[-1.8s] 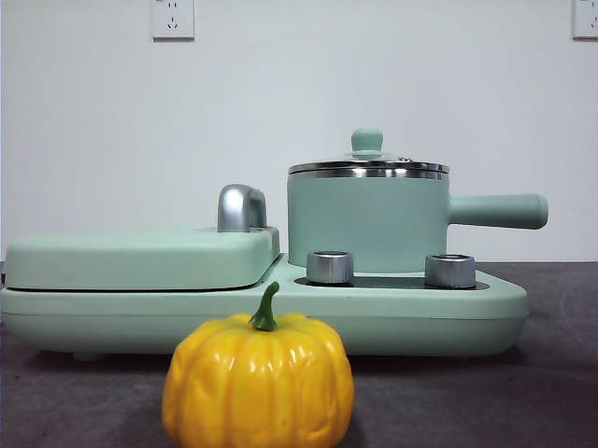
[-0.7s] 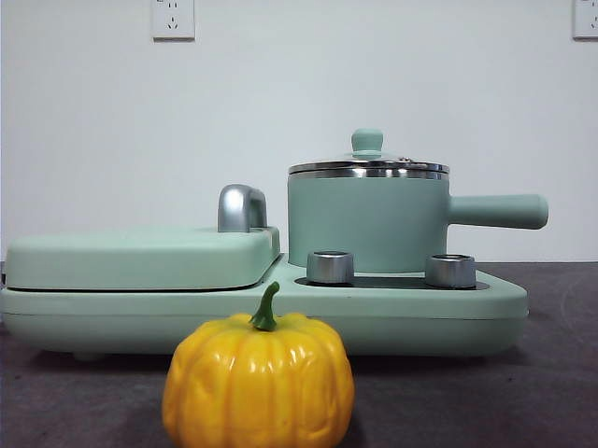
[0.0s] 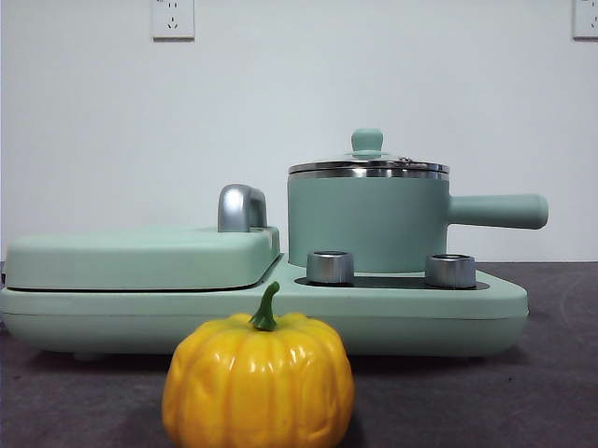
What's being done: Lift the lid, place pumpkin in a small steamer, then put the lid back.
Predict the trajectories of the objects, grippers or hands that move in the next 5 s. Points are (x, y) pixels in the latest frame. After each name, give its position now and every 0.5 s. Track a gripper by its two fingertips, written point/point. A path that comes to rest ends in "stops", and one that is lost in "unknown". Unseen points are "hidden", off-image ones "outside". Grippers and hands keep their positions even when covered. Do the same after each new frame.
glass lid with green knob: (368, 158) (368, 158) (368, 158) (368, 158) (368, 158) (368, 158) (368, 158) (368, 158) (368, 158) (368, 155) (319, 107)
left gripper: outside outside (60, 52)/(66, 44) (97, 64)/(103, 56) (127, 49)/(150, 40) (224, 76)/(255, 66) (316, 91)/(351, 79) (349, 120)/(385, 110) (359, 144)/(395, 135) (364, 145)/(390, 138) (321, 90)/(340, 86)
right gripper: outside outside (542, 31)/(548, 38) (513, 61)/(532, 68) (503, 59)/(530, 68) (498, 53)/(528, 65) (496, 51)/(528, 64) stops

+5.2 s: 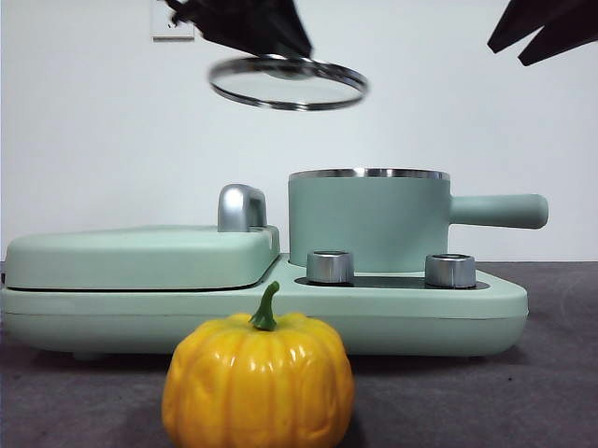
glass lid with green knob: (289, 79) (198, 52) (101, 41) (68, 22) stops
small orange pumpkin: (258, 383) (258, 383) (258, 383) (258, 383) (258, 383) (262, 383) (300, 387) (417, 296) (525, 125) (493, 37) (412, 69)
left gripper: (293, 58)/(311, 54) (209, 27)/(226, 23) (118, 13)/(138, 11) (86, 0)/(105, 0) stops
right gripper: (491, 49)/(522, 63) (457, 33)/(485, 53) (386, 67)/(406, 94) (299, 175)/(325, 195) (249, 288)/(270, 281) (263, 389)/(284, 364) (302, 391)/(323, 368) (413, 277)/(452, 253) (520, 90)/(580, 71) (467, 5)/(540, 3) (388, 50)/(456, 52)

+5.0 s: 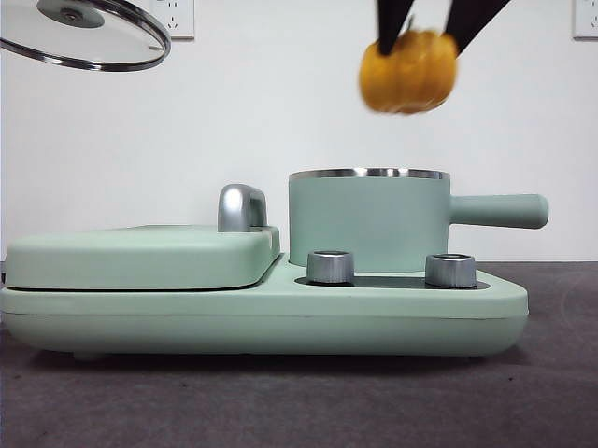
glass lid with green knob: (64, 23) (64, 24) (64, 26) (68, 33) (70, 38) (70, 38) (69, 40) (69, 40) (73, 39) (122, 42) (216, 69)
small orange pumpkin: (408, 71) (367, 142) hidden hidden hidden hidden hidden hidden hidden hidden hidden
left gripper: (81, 0)/(101, 0) (81, 0)/(101, 0) (82, 0)/(102, 0) (85, 1)/(104, 0) (87, 6)/(106, 3) (87, 6)/(105, 3) (86, 6)/(105, 3) (86, 7)/(105, 4) (89, 6)/(108, 3) (136, 10)/(155, 7) (221, 41)/(238, 36)
right gripper: (385, 52)/(452, 54) (345, 131)/(403, 127) (334, 200)/(386, 194) (325, 224)/(377, 223) (322, 230)/(375, 230) (308, 211)/(367, 217) (305, 121)/(358, 128) (325, 75)/(377, 82) (413, 75)/(467, 81) (521, 28)/(574, 33) (581, 17)/(596, 24)

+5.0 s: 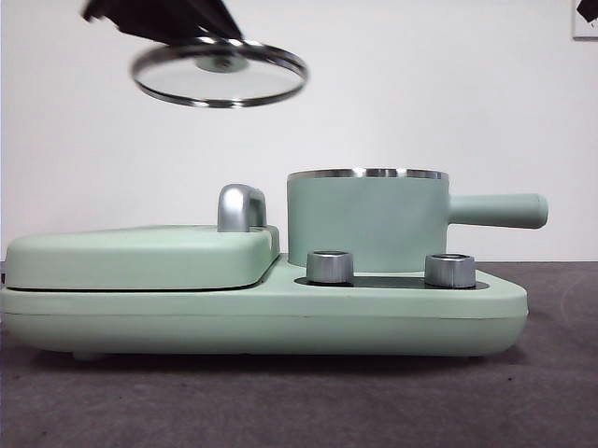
glass lid with green knob: (220, 70) (301, 91) (332, 125) (358, 137) (366, 144) (367, 152) (367, 157) stops
left gripper: (224, 42)/(242, 37) (294, 73)/(316, 63) (325, 107)/(349, 99) (351, 119)/(374, 112) (361, 128)/(383, 120) (362, 140)/(385, 133) (362, 146)/(385, 139) (362, 147)/(385, 141) (363, 147)/(387, 142) (363, 147)/(387, 142) (355, 151)/(383, 144)
right gripper: (583, 17)/(596, 24) (588, 21)/(596, 28) (594, 26)/(596, 34) (596, 26)/(596, 34) (596, 26)/(596, 34) (596, 26)/(596, 34) (596, 26)/(596, 34) (596, 26)/(596, 34) (596, 26)/(596, 34) outside outside

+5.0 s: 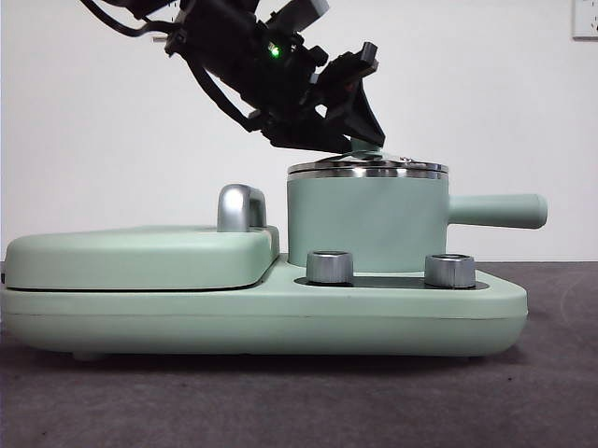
left gripper: (354, 151)/(383, 144) (316, 101)/(347, 86) (238, 92)/(270, 70) (137, 94)/(172, 69) (46, 91)/(77, 67) (41, 91)/(47, 80) (39, 91)/(45, 80) outside outside outside outside
right gripper: outside outside (554, 42)/(579, 51) (463, 78)/(516, 89) (402, 104)/(450, 114) (418, 99)/(431, 103) (418, 98)/(428, 103) (417, 97)/(427, 102) (417, 97)/(427, 102) (417, 97)/(427, 102) (424, 94)/(434, 99)

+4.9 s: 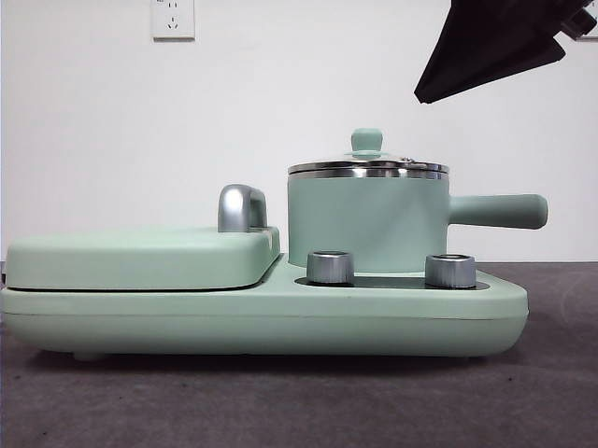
right gripper: (417, 97)/(427, 102) (451, 83)/(460, 89) outside outside outside outside outside outside outside outside outside

